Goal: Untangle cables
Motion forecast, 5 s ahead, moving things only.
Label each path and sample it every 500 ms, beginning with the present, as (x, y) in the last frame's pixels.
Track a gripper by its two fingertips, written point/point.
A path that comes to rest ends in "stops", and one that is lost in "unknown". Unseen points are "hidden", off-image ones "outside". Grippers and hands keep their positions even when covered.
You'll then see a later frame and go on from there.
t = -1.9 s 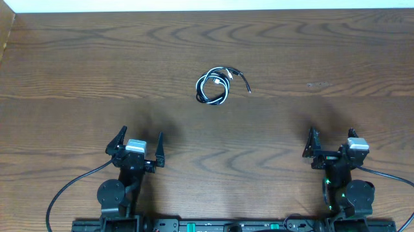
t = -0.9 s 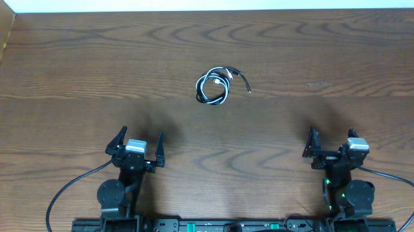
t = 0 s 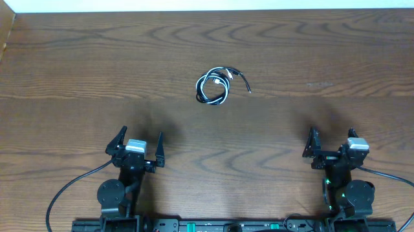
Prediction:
black cable: (217, 86) (217, 86) (217, 86) (217, 86) (217, 86) (217, 86) (217, 86) (217, 86) (217, 86) (223, 89) (228, 92)
white cable: (213, 84) (213, 84) (213, 84) (213, 84) (213, 84) (213, 84) (214, 84) (214, 84) (214, 84) (221, 87) (227, 90)
robot's left gripper: (127, 127)/(161, 134) (127, 127)/(161, 134) (129, 129)/(162, 135) (127, 121)/(160, 127) (122, 100)/(157, 105) (152, 80)/(183, 85) (176, 82)/(192, 79) (188, 87)/(198, 85) (193, 88)/(203, 86) (194, 88)/(200, 86) (205, 90)/(207, 90)
robot's right gripper: (312, 128)/(347, 130) (311, 128)/(347, 129) (301, 131)/(335, 128) (298, 135)/(331, 131) (301, 123)/(336, 118) (289, 96)/(322, 91) (278, 97)/(301, 94) (280, 101)/(299, 100) (280, 104)/(299, 103) (282, 103)/(301, 103) (282, 103)/(302, 102)

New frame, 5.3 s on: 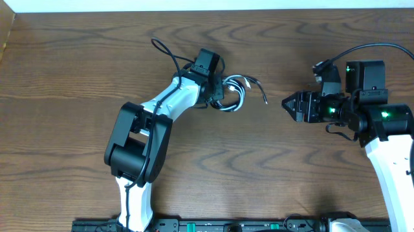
black cable: (232, 93) (231, 80) (241, 69) (248, 73) (248, 80) (269, 94) (267, 102) (260, 107) stops
white cable: (230, 92) (232, 78) (243, 66) (249, 68) (250, 77) (271, 91) (269, 99) (262, 103) stops
robot's left gripper: (215, 94)/(216, 94) (229, 70)/(230, 70) (240, 55)/(241, 55) (249, 59)/(249, 58) (250, 62)/(251, 62) (224, 50)/(225, 49) (235, 76)/(245, 75) (236, 90)/(250, 90) (247, 88)/(256, 88) (251, 92)/(257, 93) (251, 94)/(253, 94)
robot's right gripper: (283, 102)/(303, 102) (283, 89)/(301, 89) (271, 75)/(284, 78) (251, 70)/(260, 73) (253, 79)/(253, 79) (284, 96)/(284, 96) (276, 102)/(277, 102) (270, 105)/(270, 105) stops

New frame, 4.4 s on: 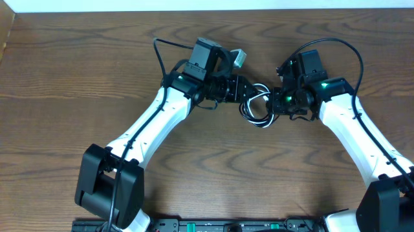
black cable: (258, 108) (258, 108) (245, 104) (212, 90) (226, 87) (240, 84) (248, 84) (255, 89) (260, 100) (262, 102) (262, 102)
white cable: (260, 104) (261, 104) (247, 101) (213, 90) (228, 86) (243, 81) (250, 81) (257, 86) (262, 98) stops
robot's left gripper: (250, 92)/(257, 93) (251, 93)/(254, 93) (237, 85)/(238, 86) (224, 75)/(225, 75) (248, 69)/(248, 69) (250, 68)/(250, 68) (252, 73)/(253, 72) (253, 73)/(254, 72) (227, 27)/(227, 27) (223, 60)/(224, 59) (220, 84)/(235, 82)
robot's right gripper: (269, 105)/(269, 105) (269, 106)/(269, 106) (268, 106)/(268, 106) (270, 95)/(271, 95) (260, 91)/(267, 91) (257, 85)/(262, 85) (253, 81)/(259, 81) (254, 86)/(261, 87) (275, 99)/(282, 101) (274, 98)/(283, 101) (285, 93)/(297, 98)

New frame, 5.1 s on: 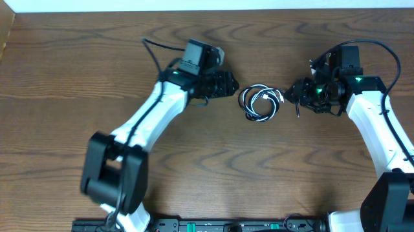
black cable: (262, 102) (264, 102) (264, 103) (259, 104) (252, 101) (248, 97) (247, 96) (246, 97) (245, 98) (245, 88) (245, 73)
white cable: (262, 101) (264, 102) (264, 102) (259, 101) (253, 99) (251, 95) (250, 95) (249, 97) (248, 99) (248, 91) (249, 77)
robot's left gripper: (223, 88)/(238, 86) (241, 101)/(256, 101) (238, 101)/(252, 102) (241, 104)/(245, 104) (243, 104)/(244, 104) (246, 87)/(246, 87) (244, 86)/(245, 86) (244, 86)/(245, 86) (244, 86)/(245, 86) (244, 86)/(245, 86) (239, 61)/(240, 60)
robot's right gripper: (285, 95)/(298, 100) (288, 100)/(301, 104) (289, 101)/(302, 105) (289, 103)/(302, 107) (274, 99)/(284, 101) (260, 96)/(270, 98) (250, 96)/(259, 98) (250, 100)/(251, 100) (250, 100)/(253, 100) (252, 104)/(252, 104) (268, 114)/(268, 114)

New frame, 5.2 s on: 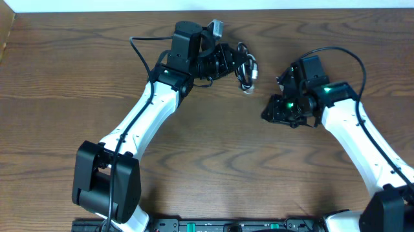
black cable: (245, 66) (249, 73) (252, 79) (254, 82) (250, 79) (244, 71) (249, 72) (258, 74) (242, 94) (232, 102) (236, 92)
white cable: (249, 72) (252, 77) (255, 82) (257, 85) (253, 84) (248, 77) (256, 81) (271, 87) (262, 100) (232, 105) (235, 95)
robot's left gripper: (246, 57)/(247, 57) (253, 66)/(254, 65) (257, 72)/(257, 72) (257, 73)/(258, 73) (262, 65)/(263, 64) (256, 44)/(256, 44) (242, 42)/(242, 41) (234, 43)/(234, 42) (232, 63)/(233, 62) (240, 89)/(241, 89) (248, 67)/(248, 67)
robot's right gripper: (261, 115)/(271, 117) (262, 92)/(272, 94) (254, 82)/(260, 81) (261, 71)/(266, 73) (248, 72)/(258, 76) (247, 85)/(257, 89) (259, 102)/(270, 107) (293, 117)/(306, 122) (294, 116)/(309, 120) (268, 97)/(283, 100) (247, 89)/(258, 88)

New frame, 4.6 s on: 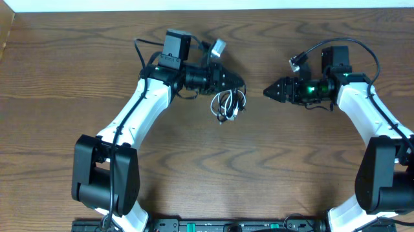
black cable: (230, 103) (237, 90) (236, 91) (235, 90) (234, 85) (237, 85) (248, 84) (252, 84) (253, 85) (254, 87) (255, 90)
white cable: (226, 105) (237, 92) (234, 93) (231, 91) (229, 88) (230, 88) (237, 89) (242, 88) (246, 88) stops
robot's left gripper: (242, 84)/(242, 84) (248, 68)/(248, 67) (248, 68)/(248, 68) (248, 67)/(248, 66) (246, 53)/(246, 52) (246, 51)/(246, 50) (237, 58)/(244, 44) (222, 76)/(232, 60) (226, 86)/(240, 81) (238, 97)/(247, 95) (234, 91)/(234, 91)
robot's right gripper: (265, 93)/(278, 96) (247, 87)/(258, 86) (247, 83)/(255, 81) (240, 82)/(248, 79) (244, 83)/(250, 78) (228, 81)/(233, 77) (243, 69)/(243, 69) (254, 64)/(254, 64) (257, 65)/(257, 65) (257, 67)/(257, 67) (270, 87)/(270, 87)

